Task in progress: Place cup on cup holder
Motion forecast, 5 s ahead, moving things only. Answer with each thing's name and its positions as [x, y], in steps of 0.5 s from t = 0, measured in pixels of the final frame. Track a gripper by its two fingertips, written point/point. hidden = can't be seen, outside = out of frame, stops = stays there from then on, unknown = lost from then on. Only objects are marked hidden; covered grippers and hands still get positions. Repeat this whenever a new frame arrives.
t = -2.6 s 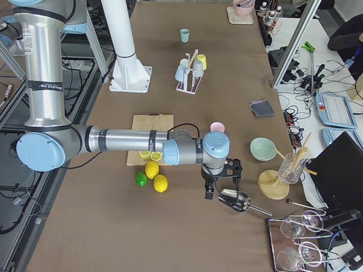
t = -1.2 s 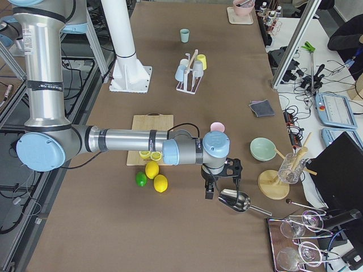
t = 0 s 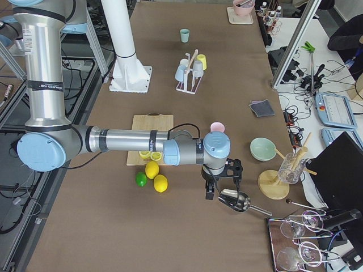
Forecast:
robot's left gripper: outside outside outside outside [209, 0]/[207, 7] [206, 13]/[203, 20] [204, 19]/[199, 25] [205, 23]/[200, 29] [205, 26]/[200, 32] [202, 31]/[196, 36] [198, 31]/[192, 36]
robot's right gripper: [210, 175]/[209, 195] [214, 171]/[214, 191] [217, 159]/[218, 177] [222, 141]/[225, 157] [232, 125]/[236, 140] [237, 120]/[241, 134] [243, 118]/[247, 131] [243, 120]/[248, 133] [234, 119]/[239, 131] [229, 121]/[235, 133] [225, 125]/[231, 136]

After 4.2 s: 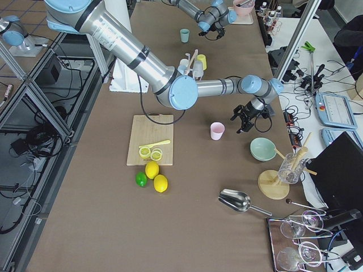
robot's left gripper: [204, 29]/[199, 34] [200, 30]/[194, 35] [196, 32]/[190, 37] [194, 33]/[188, 38] [192, 34]/[186, 38] [191, 32]/[184, 37] [189, 32]/[183, 37] stops
robot's right gripper: [231, 120]/[237, 132] [227, 123]/[232, 135] [224, 125]/[230, 137] [221, 127]/[227, 139] [219, 126]/[226, 137] [220, 125]/[226, 136] [219, 126]/[226, 137] [217, 128]/[224, 139] stops

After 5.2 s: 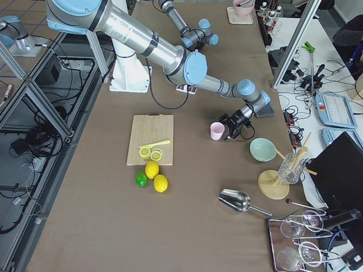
pink cup: [217, 131] [217, 131] [217, 131] [217, 131] [218, 131] [219, 129] [222, 126] [228, 119] [234, 112] [234, 107] [235, 103]
mint green cup: [184, 36] [185, 35] [189, 33] [195, 32] [200, 32] [202, 30] [203, 31] [199, 33] [194, 32] [191, 36] [189, 41]
robot's left gripper: [187, 31]/[181, 35] [186, 31]/[181, 34] [190, 27]/[185, 30] [194, 25]/[189, 30] [201, 29]/[196, 34] [202, 30]/[197, 33] [205, 29]/[199, 32] [199, 32]/[193, 36] [195, 32]/[189, 36] [188, 38]/[183, 42] [187, 42]/[183, 47]
robot's right gripper: [216, 128]/[223, 139] [215, 129]/[223, 140] [214, 129]/[222, 140] [213, 130]/[221, 140] [214, 132]/[219, 140] [214, 130]/[220, 138] [218, 126]/[223, 133] [223, 119]/[229, 127] [230, 112]/[237, 119] [234, 109]/[241, 116] [235, 104]/[242, 112]

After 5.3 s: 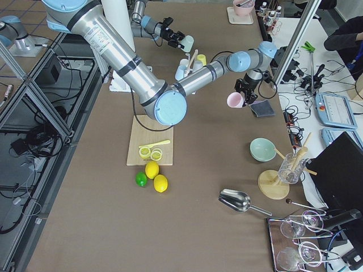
pink cup: [235, 100] hidden hidden hidden hidden [210, 56] [208, 58] [205, 63] [201, 68] [199, 70] [198, 71]
mint green cup: [187, 44] [187, 46] [187, 48] [187, 50] [187, 53] [186, 56] stops
robot's left gripper: [188, 42]/[184, 48] [189, 43]/[185, 48] [189, 46]/[185, 51] [189, 48]/[185, 53] [189, 48]/[185, 53] [188, 46]/[183, 54] [190, 41]/[183, 47] [205, 36]/[197, 42] [217, 33]/[210, 40] [220, 16]/[217, 22] outside/[214, 3]
robot's right gripper: [236, 98]/[243, 106] [237, 85]/[243, 92] [234, 66]/[240, 74] [230, 56]/[238, 63] [226, 49]/[234, 56] [217, 43]/[226, 50] [209, 42]/[218, 48] [204, 49]/[212, 55] [203, 48]/[211, 54] [199, 50]/[207, 56] [196, 52]/[205, 57]

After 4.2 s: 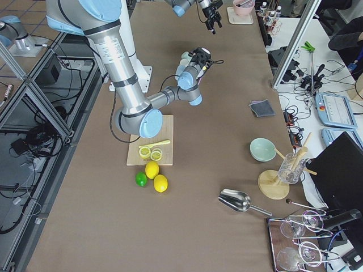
robot's left gripper: [221, 27]/[215, 33] [217, 7]/[216, 13] outside outside outside stops
robot's right gripper: [201, 49]/[210, 54] [197, 51]/[205, 56] [197, 52]/[205, 57] [199, 55]/[207, 60] [199, 56]/[207, 61] [198, 56]/[207, 61] [197, 57]/[205, 62] [196, 57]/[204, 62] [195, 58]/[204, 63] stops

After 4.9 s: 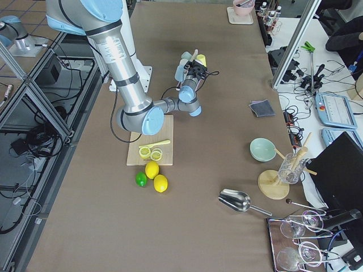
robot's right gripper: [195, 60]/[203, 65] [195, 60]/[203, 65] [195, 61]/[203, 65] [194, 60]/[204, 66] [194, 59]/[206, 66] [207, 59]/[219, 67] [229, 64]/[240, 75] [243, 76]/[251, 88] [256, 90]/[260, 104] [248, 99]/[249, 112] [232, 120]/[233, 133]

